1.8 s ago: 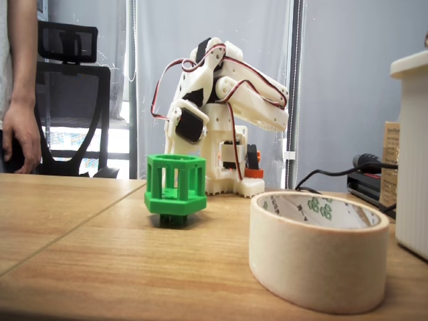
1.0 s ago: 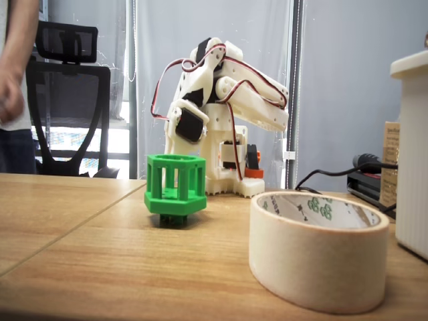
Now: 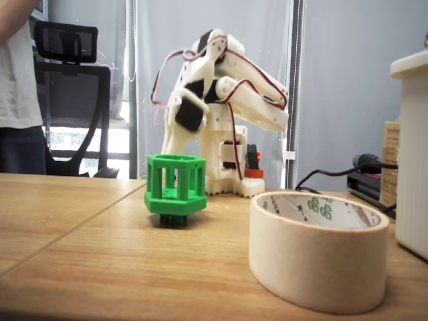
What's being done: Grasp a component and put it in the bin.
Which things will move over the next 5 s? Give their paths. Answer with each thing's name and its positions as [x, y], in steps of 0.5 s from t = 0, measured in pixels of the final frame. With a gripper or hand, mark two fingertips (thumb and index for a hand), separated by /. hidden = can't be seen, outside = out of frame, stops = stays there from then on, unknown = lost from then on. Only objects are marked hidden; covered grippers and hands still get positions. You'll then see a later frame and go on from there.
white robot gripper: [163, 183]/[167, 185] [145, 82]/[148, 80] [153, 106]/[160, 107] [160, 131]/[172, 134] [166, 147]/[181, 151] [168, 149]/[185, 154] [171, 152]/[188, 157] [149, 143]/[167, 146] [141, 138]/[156, 141] [151, 148]/[166, 152] [159, 161]/[176, 166]

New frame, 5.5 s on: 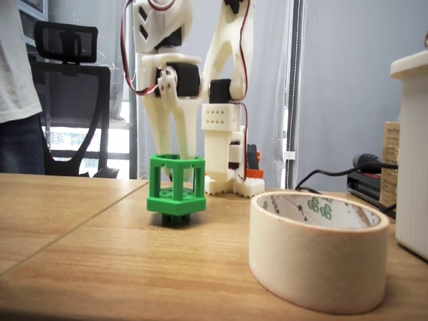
green hexagonal plastic component: [177, 189] [179, 188] [177, 154] [199, 136] [237, 141] [280, 146] [318, 146] [317, 171] [318, 203] stops
white robot gripper: [167, 174]/[187, 181] [165, 170]/[176, 174] [162, 125]/[171, 128] [186, 96]/[196, 99] [228, 96]/[238, 99] [270, 99]/[281, 102] [303, 106]/[320, 108] [302, 130]/[317, 131] [302, 134]/[342, 130] outside outside

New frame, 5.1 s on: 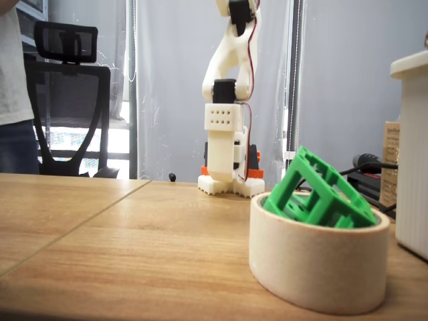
white robot gripper: outside [138, 108]/[141, 111] [144, 159]/[147, 160] [150, 177]/[153, 180] [156, 189]/[159, 191] [161, 195]/[164, 197] stops
human hand: outside outside outside outside outside outside outside [3, 154]/[34, 175] [1, 155]/[29, 175] [5, 163]/[23, 175] [5, 163]/[21, 175]

